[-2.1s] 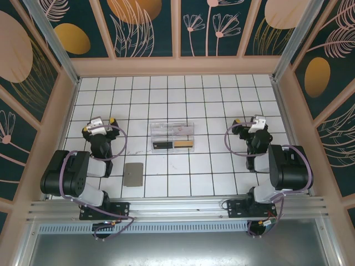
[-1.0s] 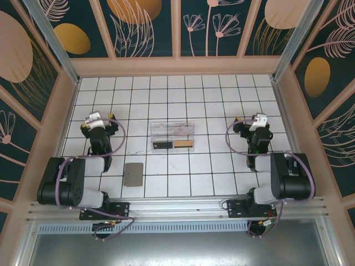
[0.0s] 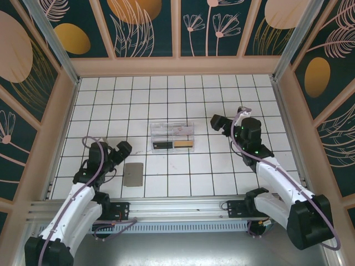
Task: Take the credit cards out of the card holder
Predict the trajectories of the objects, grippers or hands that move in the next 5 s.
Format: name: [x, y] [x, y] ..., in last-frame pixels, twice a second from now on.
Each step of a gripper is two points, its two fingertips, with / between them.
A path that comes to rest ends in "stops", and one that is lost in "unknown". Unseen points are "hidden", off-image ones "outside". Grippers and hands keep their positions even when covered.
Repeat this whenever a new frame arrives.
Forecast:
grey card holder: [133, 175] [137, 175] [153, 173] [163, 171] [164, 171] [164, 171] [164, 171] [164, 171] [161, 171] [167, 170] [168, 171]
robot's left gripper: [116, 157]/[128, 146] [126, 173]/[140, 163] [145, 172]/[158, 164] [147, 162]/[162, 155] [149, 164]/[160, 162] [154, 168]/[165, 168] [155, 171]/[163, 171] [157, 171]/[164, 172] [159, 170]/[160, 170] [163, 169]/[164, 169] [163, 170]/[163, 170]
robot's right gripper: [214, 116]/[229, 121] [205, 121]/[221, 124] [205, 123]/[222, 126] [193, 138]/[202, 139] [178, 162]/[181, 162] [181, 157]/[185, 156] [184, 156]/[190, 156] [184, 157]/[190, 157] [183, 159]/[189, 159] [174, 162]/[181, 161] [173, 163]/[174, 163]

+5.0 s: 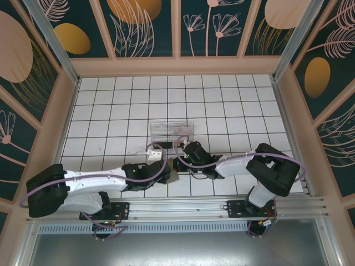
grey card holder: [168, 171] [165, 171] [166, 169] [168, 169] [168, 169] [165, 168] [165, 165] [167, 165] [168, 166] [170, 165] [173, 165]
robot's left gripper: [162, 170]/[163, 170] [152, 171]/[152, 171] [159, 165]/[160, 164] [164, 162]/[164, 162] [144, 167]/[145, 166] [141, 170]/[142, 170] [143, 171]/[143, 171] [145, 170]/[145, 170] [153, 167]/[153, 167] [151, 167]/[154, 167] [155, 162]/[164, 161]
robot's right gripper: [173, 163]/[174, 163] [176, 161]/[179, 161] [173, 159]/[180, 157] [184, 156]/[193, 155] [177, 165]/[184, 165] [175, 166]/[175, 166] [178, 156]/[178, 156] [179, 158]/[180, 158] [171, 159]/[172, 159] [183, 156]/[184, 156] [193, 161]/[193, 161]

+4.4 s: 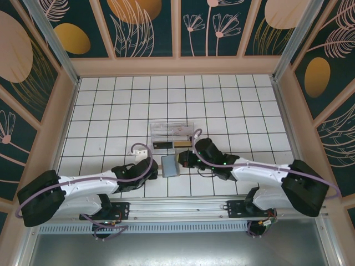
grey card holder: [169, 165] [172, 165] [175, 165] stops
robot's left gripper: [152, 166]/[153, 166] [153, 163]/[162, 162] [160, 163]/[166, 162] [162, 166]/[169, 166] [166, 166]/[172, 166] [169, 164]/[180, 165] [180, 165]/[189, 166] [174, 159]/[183, 159] [161, 164]/[170, 164] [164, 164]/[173, 164] [165, 163]/[181, 164]
robot's right gripper: [178, 157]/[178, 158] [192, 160]/[192, 160] [194, 163]/[194, 163] [194, 163]/[194, 163] [193, 163]/[194, 163] [193, 163]/[193, 163] [192, 162]/[195, 162] [191, 161]/[196, 161] [190, 161]/[191, 161] stops

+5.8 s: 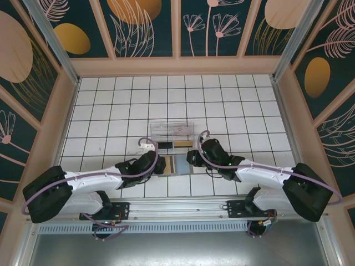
gold credit card: [168, 165] [168, 165] [170, 165] [170, 165] [170, 165] [171, 165] [174, 164] [177, 164] [176, 164] [174, 163] [173, 163]
robot's right gripper: [188, 155]/[192, 156] [178, 162]/[180, 162] [174, 163]/[176, 163] [177, 162]/[179, 163] [176, 163]/[179, 164] [176, 163]/[177, 163] [183, 162]/[183, 162] [185, 162]/[185, 162] [181, 161]/[183, 162] [179, 161]/[181, 162] [177, 161]/[178, 161]

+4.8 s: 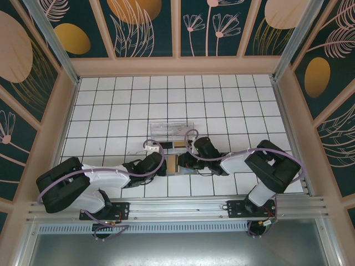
gold credit card: [173, 163] [172, 163] [178, 162] [188, 156] [196, 149] [184, 142] hidden hidden hidden hidden [182, 142]
robot's left gripper: [164, 164]/[165, 164] [164, 164]/[165, 164] [165, 164]/[165, 164] [165, 164]/[165, 164] [157, 155]/[170, 155] [135, 148]/[151, 144] [129, 150]/[145, 147] [128, 152]/[143, 149] [127, 152]/[143, 149] [127, 152]/[143, 149] [131, 155]/[146, 152]
robot's right gripper: [177, 161]/[179, 162] [178, 161]/[178, 161] [183, 159]/[184, 159] [194, 158]/[195, 158] [201, 146]/[201, 146] [185, 142]/[185, 142] [186, 146]/[186, 146] [183, 145]/[183, 144] [184, 147]/[184, 142] [185, 140]/[186, 135] [185, 138]/[191, 131]

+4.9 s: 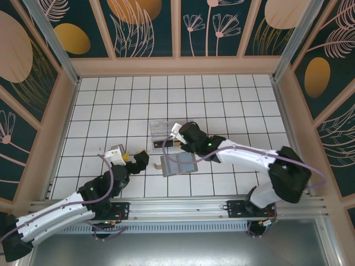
grey card holder: [179, 164] [179, 164] [176, 165] [172, 166] stops
robot's left gripper: [129, 154]/[144, 150] [147, 159]/[160, 157] [160, 160]/[169, 158] [160, 164]/[168, 162] [157, 166]/[165, 165] [156, 167]/[164, 165] [160, 166]/[170, 164] [160, 165]/[176, 162] [157, 164]/[165, 163] [157, 167]/[158, 166] [155, 167]/[155, 167]
robot's right gripper: [185, 139]/[190, 131] [188, 155]/[195, 152] [192, 160]/[198, 160] [186, 163]/[190, 163] [184, 165]/[188, 165] [184, 165]/[188, 165] [184, 165]/[188, 165] [183, 165]/[188, 165] [182, 159]/[187, 159] [170, 164]/[172, 164] [168, 166]/[170, 166]

